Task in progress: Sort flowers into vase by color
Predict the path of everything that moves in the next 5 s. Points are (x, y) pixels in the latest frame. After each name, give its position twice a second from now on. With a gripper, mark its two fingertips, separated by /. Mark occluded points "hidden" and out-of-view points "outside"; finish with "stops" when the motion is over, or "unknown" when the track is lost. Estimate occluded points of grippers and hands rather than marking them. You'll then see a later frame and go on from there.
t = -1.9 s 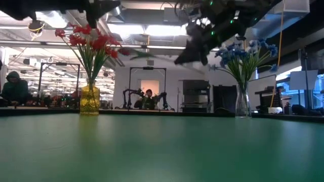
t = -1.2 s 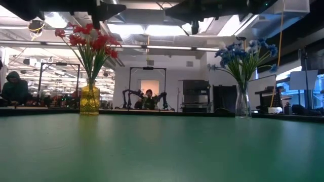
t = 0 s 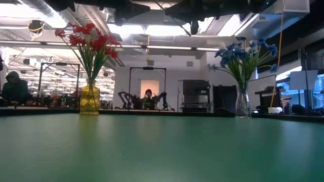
dark red tulip: (170, 16) (169, 17) (153, 13) (136, 9) (117, 7) (100, 14) (94, 21) (92, 31) (90, 40) (89, 48) (90, 52)
robot's left gripper: (150, 8)/outside (152, 4)/(152, 3) (152, 2)/(152, 1) outside (125, 15)/(125, 15) (103, 24)/(103, 24) (94, 29)/(94, 29) (90, 33)/(90, 33) (91, 45)/(91, 45) (91, 62)/(91, 62) (92, 65)/(92, 65)
robot's right gripper: (167, 12)/(167, 12) (167, 13)/(167, 13) (167, 15)/(167, 15) (168, 11)/(167, 19) (167, 15)/(169, 26) (167, 16)/(169, 25) (168, 21)/(170, 29) stops

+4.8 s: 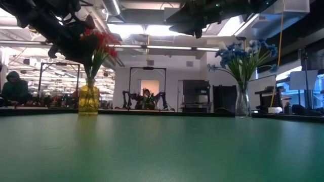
robot's left gripper: (92, 65)/(92, 65) (91, 69)/(95, 69) (86, 57)/(94, 55) (79, 51)/(87, 45) outside outside outside outside (81, 8)/(81, 8) (86, 30)/(86, 30) (89, 42)/(89, 42)
robot's right gripper: (168, 21)/(170, 30) (168, 21)/(170, 30) (168, 21)/(170, 30) (168, 21)/(170, 30) (176, 7)/(176, 15) (210, 5)/(208, 15) (235, 3)/(235, 4) (248, 12)/(248, 12) (254, 27)/(254, 27) (250, 44)/(250, 44) (249, 57)/(249, 57)

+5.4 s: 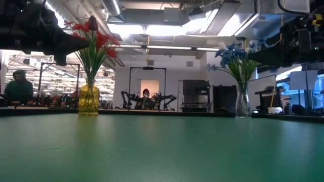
robot's left gripper: (89, 44)/(89, 44) (88, 51)/(88, 51) stops

